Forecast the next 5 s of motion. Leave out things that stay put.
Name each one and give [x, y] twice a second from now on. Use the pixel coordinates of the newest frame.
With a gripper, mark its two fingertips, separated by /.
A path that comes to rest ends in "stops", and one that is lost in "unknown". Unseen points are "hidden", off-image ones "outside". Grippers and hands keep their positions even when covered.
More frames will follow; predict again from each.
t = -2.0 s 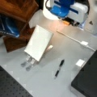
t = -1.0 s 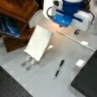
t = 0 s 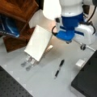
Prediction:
gripper: [69, 43]/[82, 49] [70, 53]/[82, 58] [71, 58]/[83, 61] [71, 61]/[81, 61] [73, 62]/[81, 61] [75, 63]/[81, 61] [76, 66]/[83, 63] [78, 66]/[84, 63] [78, 66]/[84, 63] [80, 66]/[83, 64] [82, 65]/[83, 65]

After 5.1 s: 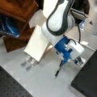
black box lid with white handle: [90, 79] [90, 78] [91, 76] [94, 75] [95, 77] hidden hidden hidden hidden hidden hidden
gripper: [82, 65]/[83, 65] [83, 64]/[84, 63] [86, 61]/[87, 60] [95, 57]/outside outside outside outside outside outside outside outside

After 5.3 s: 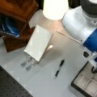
gripper: outside outside outside outside outside outside outside [95, 45]/outside [92, 38]/outside [92, 32]/outside [93, 29]/outside

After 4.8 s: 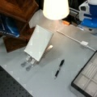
gripper: [92, 30]/outside [93, 27]/outside [91, 25]/outside [90, 26]/outside [91, 28]/outside [94, 32]/[95, 32] [92, 34]/[92, 34] [89, 35]/[89, 35] [88, 37]/[88, 37] [88, 38]/[88, 38] [88, 41]/[88, 41]

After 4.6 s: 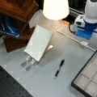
gripper: [88, 39]/[88, 39] [88, 41]/[88, 41] [89, 44]/[89, 44] [90, 45]/[90, 45] [90, 44]/[90, 44] [89, 44]/[89, 44] [89, 45]/[89, 45] [87, 45]/[87, 45] [87, 46]/[87, 46] [87, 47]/[87, 47] [88, 45]/[88, 45]

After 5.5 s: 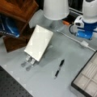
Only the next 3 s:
gripper: [89, 39]/[89, 39] [88, 35]/[88, 35] [83, 33]/[90, 35] [81, 28]/[93, 32] [81, 25]/[93, 30] [74, 22]/[86, 28] [62, 25]/[73, 31]

